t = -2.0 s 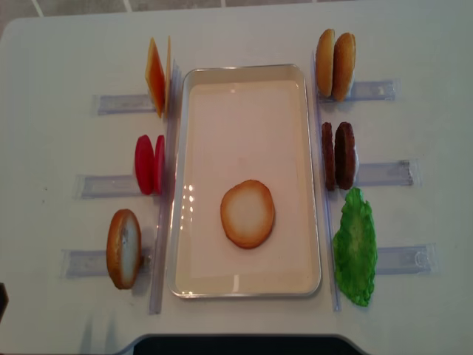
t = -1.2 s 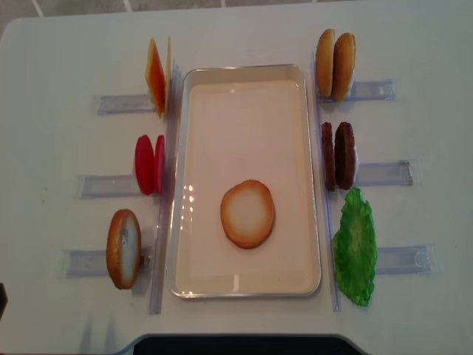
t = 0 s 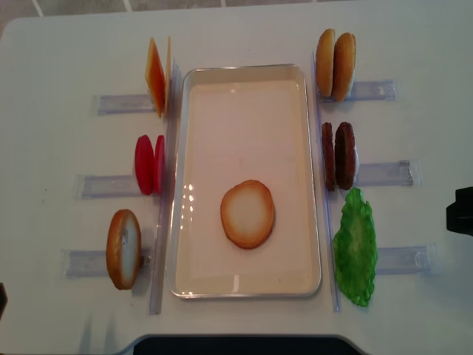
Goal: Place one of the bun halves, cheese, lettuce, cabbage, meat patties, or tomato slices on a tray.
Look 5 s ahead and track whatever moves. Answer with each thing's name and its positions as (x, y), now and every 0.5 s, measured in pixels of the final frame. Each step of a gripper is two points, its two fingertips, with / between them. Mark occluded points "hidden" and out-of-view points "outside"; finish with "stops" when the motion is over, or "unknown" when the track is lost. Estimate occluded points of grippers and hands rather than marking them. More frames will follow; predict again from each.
green lettuce leaf: (358, 237) (358, 237) (358, 237) (358, 237) (362, 236) (353, 231) (282, 231) (211, 235) (209, 224) (221, 215) (231, 212)
black robot gripper: (448, 220)/(464, 230) (410, 219)/(427, 230) (372, 217)/(389, 231) (342, 215)/(358, 229) (345, 213)/(352, 218) (342, 204)/(348, 210) (295, 207)/(299, 215) (223, 211)/(227, 218) (216, 202)/(220, 209) (227, 195)/(230, 201) (236, 192)/(240, 198)

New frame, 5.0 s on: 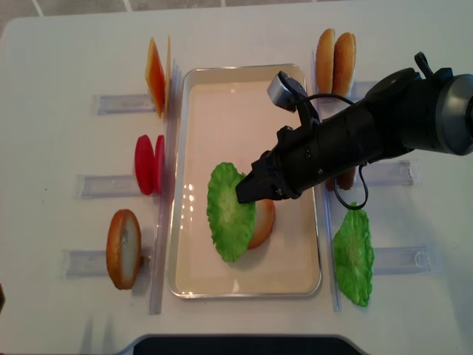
green lettuce leaf: (231, 212) (237, 212) (237, 208) (241, 201) (245, 202) (249, 202) (249, 204) stops
black robot gripper: (236, 192)/(240, 198) (241, 192)/(245, 199) (243, 188)/(247, 195) (251, 181)/(254, 188) (254, 183)/(258, 190) (258, 184)/(261, 192) (259, 189)/(263, 196) (262, 190)/(269, 199) (270, 183)/(279, 192) (278, 175)/(286, 184) (290, 172)/(299, 182)

